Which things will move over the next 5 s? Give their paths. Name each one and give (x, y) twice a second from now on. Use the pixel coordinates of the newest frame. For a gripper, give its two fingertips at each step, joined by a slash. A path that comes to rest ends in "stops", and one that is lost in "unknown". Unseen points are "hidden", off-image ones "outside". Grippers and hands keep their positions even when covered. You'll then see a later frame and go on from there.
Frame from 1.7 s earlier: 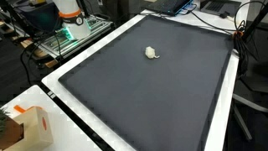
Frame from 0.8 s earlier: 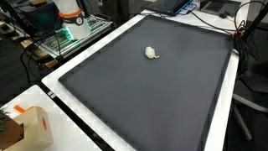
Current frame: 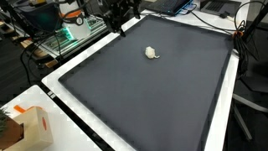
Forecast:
gripper: (123, 36)/(136, 19) (133, 47)/(147, 31) (130, 55)/(145, 42) (129, 59)/(145, 51) (131, 60)/(148, 57) (134, 61)/(151, 61) (137, 60)/(154, 60) (140, 58)/(157, 58) (148, 56)/(162, 56) (154, 52)/(165, 52) (158, 48)/(166, 48)

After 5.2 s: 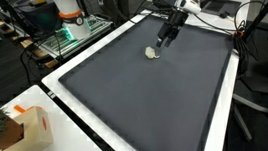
gripper: (158, 47)/(166, 47) (157, 42)/(164, 41) (154, 36)/(162, 33) (152, 29)/(159, 20) (149, 19)/(159, 8) (149, 18)/(159, 7) (150, 43)/(163, 34) (146, 53)/(160, 48) (145, 53)/(158, 49) (148, 53)/(153, 52) (149, 52)/(151, 51)

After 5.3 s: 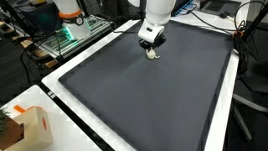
gripper: (149, 52)/(151, 51) (148, 51)/(151, 51) (145, 51)/(156, 49) (142, 49)/(156, 45) (140, 47)/(151, 38) (138, 48)/(149, 34) (135, 52)/(145, 37) (134, 53)/(144, 40) (134, 55)/(146, 46) (136, 55)/(150, 49) (139, 57)/(155, 55)

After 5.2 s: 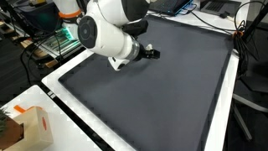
gripper: (140, 57)/(156, 57) (141, 57)/(157, 59) (141, 57)/(158, 60) (142, 54)/(158, 56) (146, 51)/(160, 52) (151, 48)/(162, 50) (153, 47)/(162, 49) (153, 48)/(162, 49) (153, 46)/(160, 47) (151, 45)/(157, 45) (149, 43)/(154, 42)

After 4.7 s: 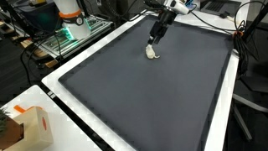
gripper: (150, 44)/(156, 44) (149, 43)/(153, 40) (150, 39)/(152, 33) (153, 32)/(152, 23) (154, 26)/(151, 15) (153, 25)/(150, 14) (158, 41)/(155, 30) (154, 53)/(152, 42) (152, 55)/(150, 44) (151, 56)/(150, 47) (151, 54)/(150, 51)

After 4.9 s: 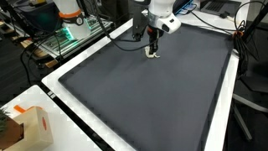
gripper: (151, 54)/(150, 51) (151, 54)/(151, 52) (151, 53)/(151, 52) (151, 55)/(151, 48) (152, 56)/(151, 45) (153, 55)/(152, 43) (154, 45)/(153, 32) (148, 37)/(150, 22) (139, 41)/(142, 25) (134, 47)/(139, 30) (134, 53)/(140, 37)

